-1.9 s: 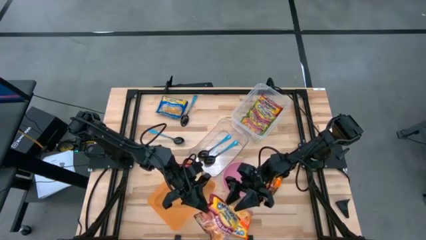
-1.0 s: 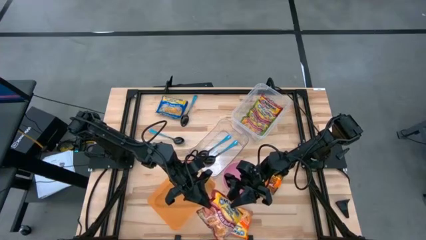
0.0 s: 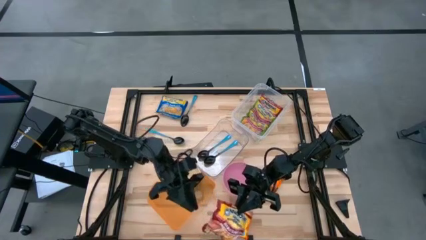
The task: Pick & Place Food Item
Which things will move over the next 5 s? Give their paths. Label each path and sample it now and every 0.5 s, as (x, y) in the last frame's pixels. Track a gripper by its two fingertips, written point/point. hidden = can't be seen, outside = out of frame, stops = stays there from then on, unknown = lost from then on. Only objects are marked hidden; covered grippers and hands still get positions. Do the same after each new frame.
red ramen packet: (225, 222) (232, 223) (237, 223) (236, 224) (236, 224) (235, 224) (235, 225) (234, 225) (235, 200) (246, 138) (252, 119)
robot's left gripper: (197, 210)/(193, 211) (163, 196)/(158, 198) (167, 200)/(162, 202) (176, 193)/(172, 195) (182, 186)/(178, 189) (183, 187)/(179, 190) (183, 185)/(180, 189) (184, 185)/(180, 188) (184, 185)/(180, 189) (185, 189)/(182, 193) (188, 173)/(185, 177)
robot's right gripper: (237, 212)/(234, 211) (236, 195)/(236, 195) (235, 187)/(235, 187) (257, 229)/(250, 221) (248, 235)/(240, 225) (242, 234)/(234, 227) (241, 232)/(234, 227) (237, 226)/(236, 226) (235, 207)/(235, 207) (250, 135)/(250, 135) (252, 102)/(252, 102)

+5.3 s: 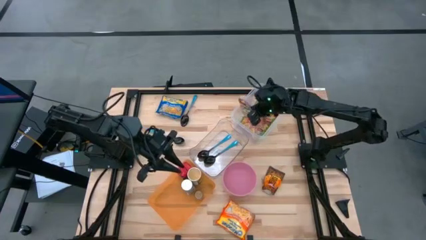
robot's left gripper: (184, 168)/(182, 172) (184, 160)/(182, 164) (185, 157)/(183, 161) (185, 157)/(183, 161) (185, 157)/(183, 161) (185, 156)/(183, 160) (185, 157)/(183, 161) (185, 157)/(183, 161) (185, 157)/(183, 161) (187, 151)/(186, 155) (187, 150)/(186, 154)
robot's right gripper: (252, 107)/(252, 107) (252, 121)/(252, 121) (249, 120)/(249, 120) (253, 116)/(253, 116) (255, 118)/(255, 118) (249, 126)/(249, 126) (250, 122)/(251, 121) (249, 120)/(252, 118) (257, 124)/(258, 120) (273, 153)/(271, 150) (268, 198)/(268, 194)

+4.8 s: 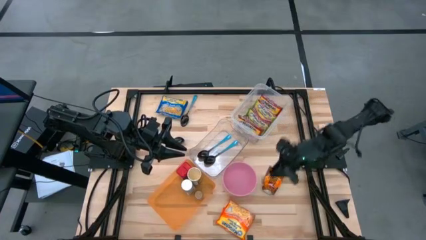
orange ramen packet: (236, 219) (236, 219) (236, 219) (236, 219) (236, 219) (240, 219) (250, 220) (254, 215) (254, 215) (256, 210) (258, 209)
robot's right gripper: (270, 175)/(270, 171) (265, 217)/(267, 214) (250, 239)/(253, 239) (241, 233)/(244, 233) (240, 226)/(243, 225) (247, 225)/(250, 224) (255, 225)/(259, 223) (270, 198)/(274, 195) (256, 229)/(259, 227) (260, 224)/(263, 221) (273, 202)/(277, 199)

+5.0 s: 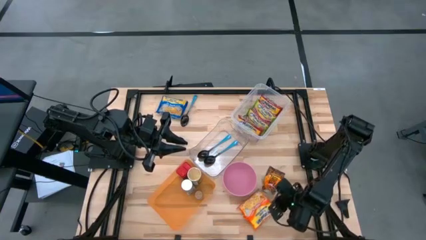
orange ramen packet: (258, 209) (258, 209) (258, 209) (259, 206) (261, 203) (262, 201) (262, 201) (262, 200) (263, 202) (269, 205) (280, 183)
brown and orange snack pouch: (273, 181) (273, 181) (273, 181) (273, 177) (273, 173) stops
robot's left gripper: (188, 143)/(187, 148) (188, 143)/(187, 148) (188, 142)/(187, 147) (187, 138)/(186, 143) (187, 137)/(186, 141) (187, 137)/(186, 141) (187, 137)/(186, 141) (186, 134)/(184, 139) (186, 130)/(185, 134) (187, 130)/(186, 134) (190, 133)/(189, 137)
robot's right gripper: (273, 202)/(277, 199) (262, 230)/(266, 228) (267, 226)/(272, 224) (270, 209)/(275, 206) (274, 198)/(278, 195) (271, 204)/(276, 202) (265, 201)/(272, 199) (266, 202)/(272, 199) (267, 201)/(269, 200) (276, 209)/(276, 209) (286, 191)/(286, 191)

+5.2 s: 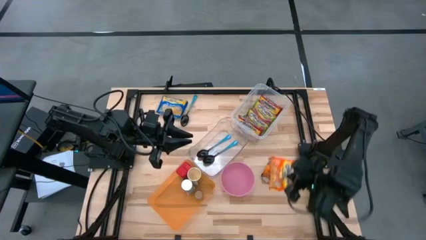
orange ramen packet: (284, 174) (280, 127) (267, 106) (266, 108) (265, 110) (264, 111) (265, 111) (265, 108) stops
robot's right gripper: (287, 176)/(287, 176) (283, 127)/(283, 127) (272, 105)/(272, 105) (269, 100)/(269, 100) (266, 106)/(266, 106) (268, 102)/(268, 102) (269, 105)/(269, 105) (269, 100)/(269, 99) (270, 98)/(270, 96) (270, 94)/(271, 92) (252, 106)/(252, 105)

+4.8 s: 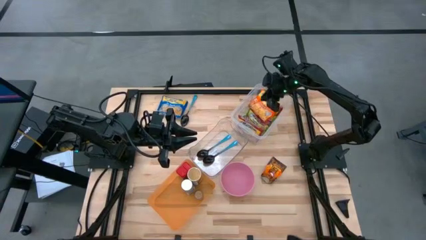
robot's left gripper: (198, 133)/(197, 138) (198, 132)/(198, 136) (198, 130)/(198, 135) (192, 130)/(192, 133) (169, 120)/(172, 121) (164, 129)/(167, 127) (168, 135)/(171, 130) (169, 139)/(172, 135) (170, 139)/(172, 135) (171, 137)/(171, 137) (174, 134)/(174, 134)
robot's right gripper: (261, 99)/(262, 98) (251, 129)/(250, 127) (245, 148)/(244, 146) (244, 156)/(244, 155) (243, 155)/(242, 153) (241, 152)/(241, 150) (241, 152)/(241, 150) (242, 153)/(242, 151) stops

